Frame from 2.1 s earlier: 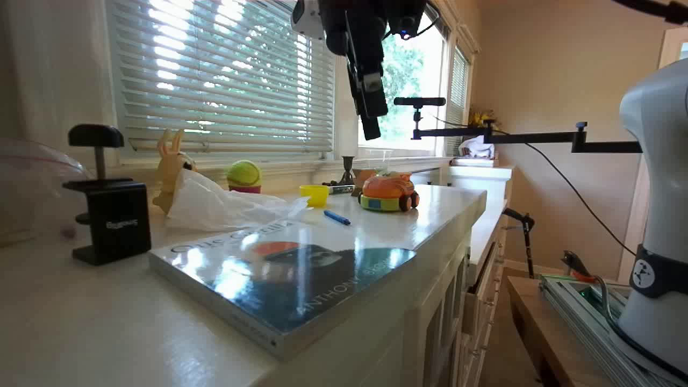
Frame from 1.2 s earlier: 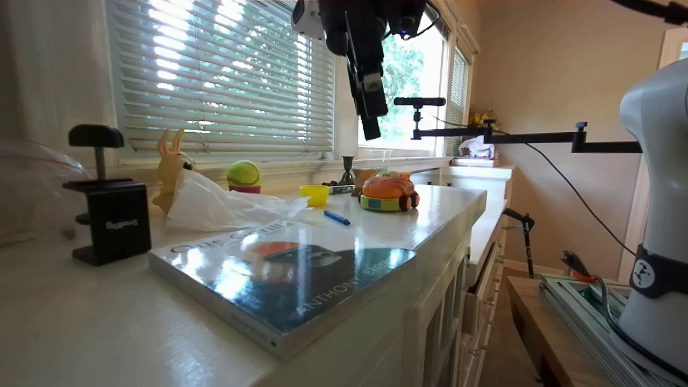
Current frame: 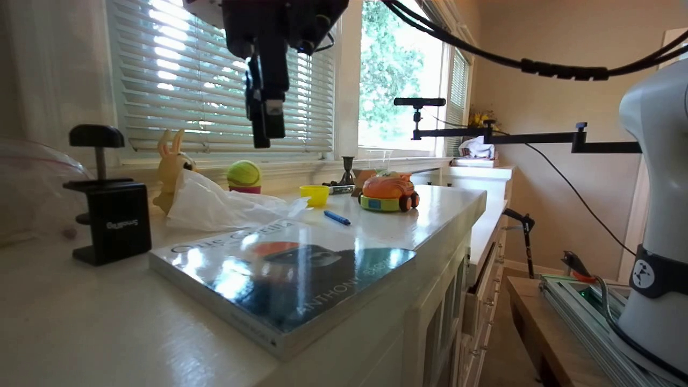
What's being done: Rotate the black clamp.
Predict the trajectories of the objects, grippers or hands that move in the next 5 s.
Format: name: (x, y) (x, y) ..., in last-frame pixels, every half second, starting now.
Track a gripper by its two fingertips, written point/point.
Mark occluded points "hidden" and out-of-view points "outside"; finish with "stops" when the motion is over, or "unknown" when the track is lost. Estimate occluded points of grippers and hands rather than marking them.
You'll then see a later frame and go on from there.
gripper: (266, 148)/(278, 141) (186, 147)/(197, 138) (168, 119)/(187, 105) (168, 137)/(193, 126) (157, 150)/(178, 146) (131, 152)/(146, 151) (104, 155)/(110, 154) (96, 154)/(99, 153) (98, 153)/(101, 152) (103, 149)/(106, 148) (131, 129)/(142, 127)

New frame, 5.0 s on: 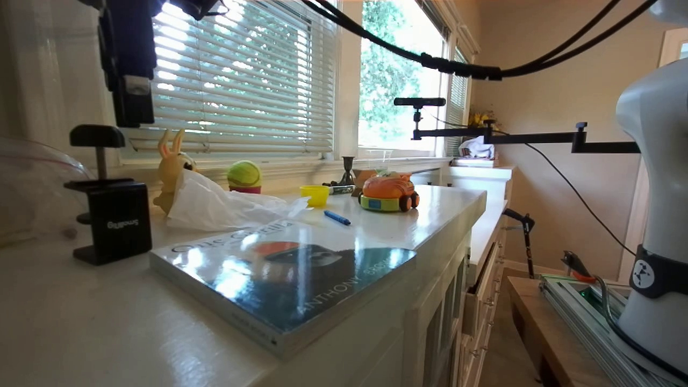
black clamp: (109, 200) (109, 200) (109, 200) (109, 200) (108, 199) (107, 198) (107, 199) (122, 198) (140, 197) (168, 190) (168, 193)
gripper: (131, 129)/(142, 127) (133, 150)/(145, 151) (118, 153)/(121, 160) (112, 144)/(106, 151) (113, 140)/(102, 145) (116, 153)/(111, 157) (118, 153)/(109, 157) (127, 153)/(111, 157) (154, 152)/(140, 157) (177, 146)/(165, 152) (177, 151)/(164, 157)

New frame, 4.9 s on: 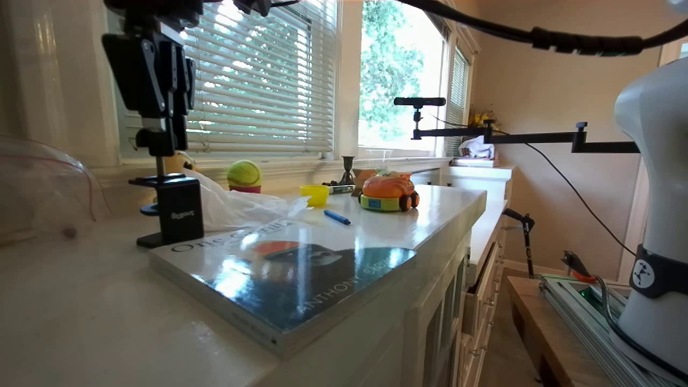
gripper: (177, 151)/(165, 157) (179, 142)/(152, 153) (179, 141)/(151, 153) (188, 135)/(154, 149) (199, 134)/(152, 150) (186, 143)/(128, 159) (174, 153)/(108, 171) (173, 153)/(107, 172) (167, 149)/(95, 163) (165, 147)/(90, 158) (169, 145)/(95, 154)

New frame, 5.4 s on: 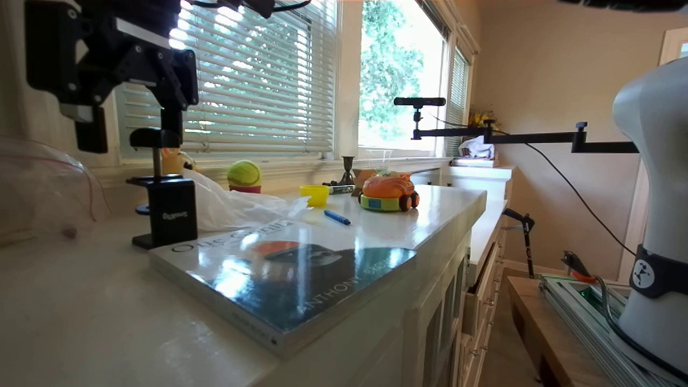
black clamp: (163, 195) (163, 195) (163, 195) (163, 195) (163, 195) (164, 194) (167, 192) (170, 191) (167, 188) (151, 187) (136, 188)
gripper: (171, 145)/(99, 154) (173, 145)/(101, 154) (175, 138)/(104, 142) (191, 142)/(124, 147) (201, 143)/(139, 151) (196, 153)/(159, 159) (182, 159)/(176, 160) (183, 159)/(177, 160) (179, 160)/(172, 161) (158, 162)/(150, 163) (125, 163)/(116, 163)

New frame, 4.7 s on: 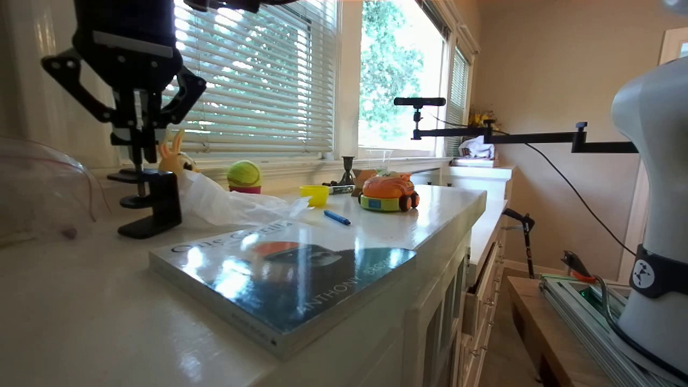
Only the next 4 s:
black clamp: (145, 187) (131, 188) (118, 189) stops
gripper: (148, 162)/(139, 163) (119, 164)/(110, 163) (117, 164)/(107, 163) (135, 204)/(87, 205) (152, 207)/(43, 213) (154, 180)/(24, 197) (202, 96)/(102, 99) (230, 61)/(142, 50) (269, 70)/(197, 64)

